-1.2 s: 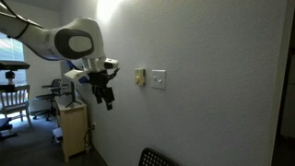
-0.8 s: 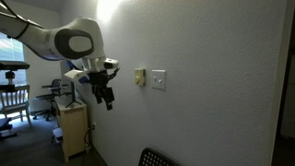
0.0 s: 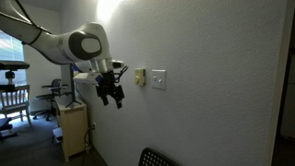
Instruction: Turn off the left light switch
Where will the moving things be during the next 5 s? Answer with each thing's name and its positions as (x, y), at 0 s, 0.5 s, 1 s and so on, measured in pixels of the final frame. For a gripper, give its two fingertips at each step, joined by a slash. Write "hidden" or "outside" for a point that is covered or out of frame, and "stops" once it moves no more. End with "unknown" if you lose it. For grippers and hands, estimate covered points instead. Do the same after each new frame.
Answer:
gripper: (120, 107)/(107, 105) (134, 101)/(119, 104) (141, 97)/(126, 102) (146, 92)/(131, 101) (147, 83)/(136, 94) (150, 78)/(141, 89) (154, 77)/(145, 87) (154, 79)/(143, 86) (154, 81)/(142, 87) (153, 81)/(141, 87) (145, 81)/(132, 87)

